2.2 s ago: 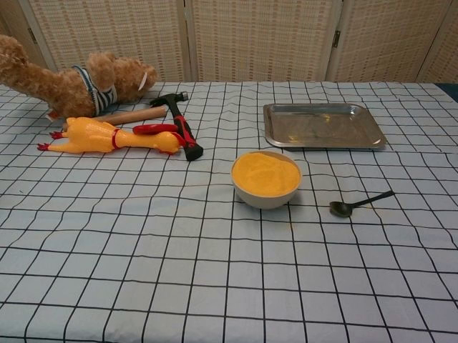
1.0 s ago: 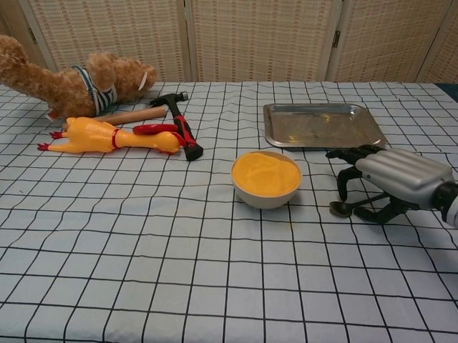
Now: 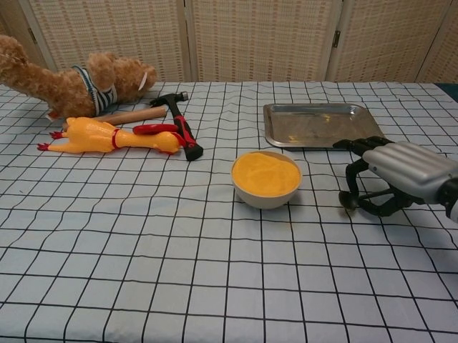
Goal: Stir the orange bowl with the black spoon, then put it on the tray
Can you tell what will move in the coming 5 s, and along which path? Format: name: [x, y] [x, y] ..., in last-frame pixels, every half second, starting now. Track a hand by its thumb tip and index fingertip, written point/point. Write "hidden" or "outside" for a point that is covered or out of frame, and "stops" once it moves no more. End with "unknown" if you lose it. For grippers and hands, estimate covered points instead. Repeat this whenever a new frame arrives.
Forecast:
black spoon: [367, 197] [338, 148] [282, 141] [270, 163] [270, 163] [270, 163] [270, 163] [270, 163] [276, 164] [270, 159] [272, 159]
five-fingered robot hand: [359, 202]/[355, 198] [330, 151]/[326, 146] [276, 146]/[273, 141] [268, 164]/[255, 152] [294, 145]/[284, 133] [307, 144]/[298, 136] [308, 150]/[302, 146] [306, 152]/[302, 149] [308, 152]/[306, 149] [306, 153]/[306, 149] [309, 155]/[310, 150]

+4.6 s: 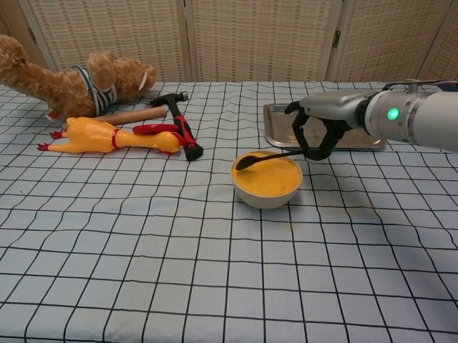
black spoon: [268, 157] [274, 160] [279, 161] [285, 156] [284, 159] [293, 162] [299, 168] [292, 170] [287, 159] [286, 172] [284, 165]
five-fingered robot hand: [306, 154]/[306, 149] [310, 155]/[311, 150] [316, 154]/[317, 150] [323, 147]/[324, 143] [320, 152]/[321, 148] [331, 154]/[332, 149] [338, 160]/[338, 155] [327, 161]/[328, 155] [323, 151]/[324, 147] [323, 164]/[324, 160] [317, 162]/[318, 158]

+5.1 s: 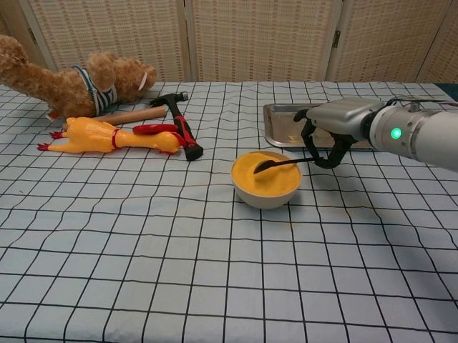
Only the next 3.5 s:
black spoon: [283, 163] [279, 154] [277, 149] [278, 158] [291, 145] [318, 127] [327, 125] [318, 136]
five-fingered robot hand: [316, 161]/[316, 156] [313, 149]/[314, 144] [312, 140]/[313, 135] [314, 148]/[314, 143] [328, 136]/[328, 131] [352, 125]/[353, 120] [363, 120]/[359, 113] [357, 124]/[346, 113]

